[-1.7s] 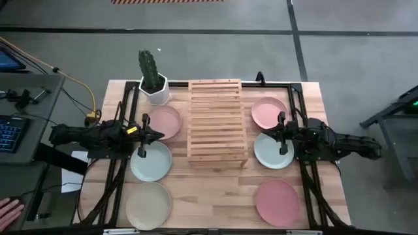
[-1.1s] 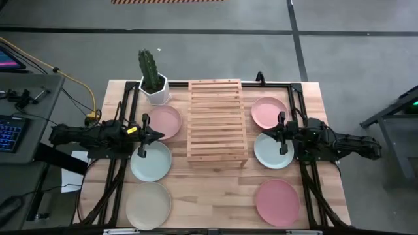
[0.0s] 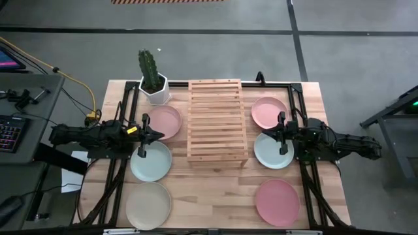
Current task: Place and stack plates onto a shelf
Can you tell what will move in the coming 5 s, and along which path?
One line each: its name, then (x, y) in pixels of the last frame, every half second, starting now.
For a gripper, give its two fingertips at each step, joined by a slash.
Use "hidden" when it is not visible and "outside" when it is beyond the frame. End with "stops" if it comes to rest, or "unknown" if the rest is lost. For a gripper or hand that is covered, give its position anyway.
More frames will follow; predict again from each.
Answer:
robot's right gripper: (262, 132)/(262, 132) (262, 132)/(262, 132) (262, 132)/(262, 132) (262, 132)/(262, 132) (262, 132)/(262, 132) (262, 132)/(262, 132) (262, 132)/(262, 132) (263, 128)/(263, 128) (260, 113)/(261, 112) (275, 117)/(282, 116) (283, 121)/(290, 122)

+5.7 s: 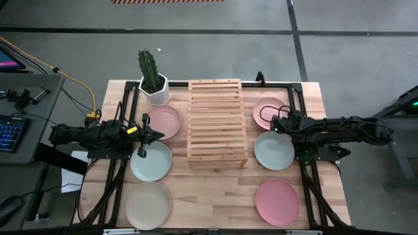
light pink plate: (271, 114) (266, 108) (249, 102) (231, 95) (219, 92) stops
robot's right gripper: (284, 121)/(286, 122) (283, 107)/(283, 107) (294, 75)/(294, 75) (249, 70)/(249, 70) (228, 79)/(228, 79) (227, 81)/(227, 81) (228, 81)/(228, 81) (228, 80)/(230, 79) (242, 72)/(245, 70) (260, 104)/(263, 101) (257, 117)/(257, 113)

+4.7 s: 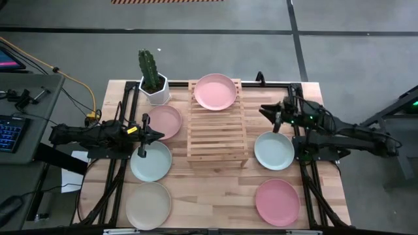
light blue plate: (151, 161) (151, 161) (151, 161) (151, 161) (151, 161) (151, 161) (153, 163) (156, 164) (157, 157) (166, 131) (184, 131)
robot's left gripper: (165, 136)/(165, 136) (165, 133)/(165, 133) (161, 130)/(161, 130) (163, 128)/(163, 130) (170, 152)/(168, 159) (171, 152)/(168, 159) (171, 150)/(167, 157) (171, 149)/(171, 150) (165, 138)/(165, 138) (162, 109)/(162, 109) (190, 111)/(190, 111)
robot's right gripper: (259, 110)/(261, 107) (255, 120)/(256, 116) (251, 125)/(252, 121) (252, 123)/(252, 121) stops

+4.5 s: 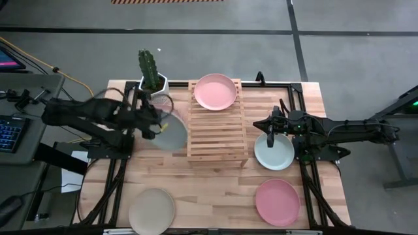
light blue plate: (166, 131) (184, 131) (203, 130) (214, 130) (212, 132) (212, 133) (212, 132) stops
robot's left gripper: (162, 109)/(162, 109) (190, 111)/(190, 111) (205, 108)/(205, 108) (208, 107)/(209, 108) (201, 101)/(202, 106) (182, 106)/(182, 106) (179, 107)/(179, 107) (179, 107)/(179, 107) (179, 107)/(179, 107) (180, 112)/(180, 112) (178, 114)/(179, 116)
robot's right gripper: (253, 125)/(253, 124) (253, 125)/(253, 125) (253, 125)/(254, 125) (254, 126)/(254, 126) (251, 121)/(251, 121) (232, 123)/(232, 123) (226, 127)/(226, 127) (230, 121)/(230, 121) (235, 116)/(235, 116) (253, 121)/(253, 121) (252, 122)/(252, 122)

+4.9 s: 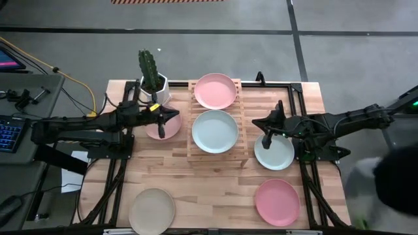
light pink plate: (163, 122) (163, 121) (164, 120) (164, 121) (165, 122) (166, 123) (166, 123) (168, 125) (164, 121) (171, 109) (194, 89)
robot's left gripper: (179, 112)/(179, 113) (173, 127)/(175, 133) (169, 129)/(172, 135) (170, 131)/(172, 138) (174, 135)/(176, 141) (171, 134)/(172, 140) (168, 134)/(170, 141) (170, 136)/(170, 136) (165, 135)/(165, 135) (172, 130)/(172, 130) (193, 104)/(193, 104)

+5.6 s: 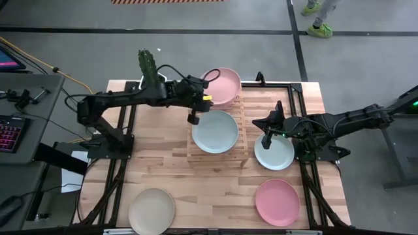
robot's left gripper: (211, 104)/(211, 104) (209, 104)/(209, 105) (209, 104)/(209, 105) (209, 104)/(209, 105) (209, 105)/(208, 105) (208, 107)/(208, 107) (208, 107)/(208, 107) (208, 107)/(208, 107) (209, 106)/(208, 108) (208, 101)/(207, 108) (198, 108)/(196, 116)

